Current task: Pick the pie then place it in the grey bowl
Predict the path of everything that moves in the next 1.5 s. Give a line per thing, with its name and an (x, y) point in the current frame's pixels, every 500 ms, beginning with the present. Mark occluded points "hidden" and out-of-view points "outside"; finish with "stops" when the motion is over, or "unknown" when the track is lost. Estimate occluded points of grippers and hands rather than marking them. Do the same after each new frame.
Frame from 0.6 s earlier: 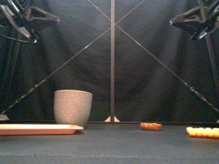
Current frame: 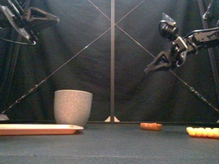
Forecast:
robot's left gripper: (48, 18) (49, 22) stops
robot's right gripper: (154, 64) (145, 88) (159, 103) (154, 114)

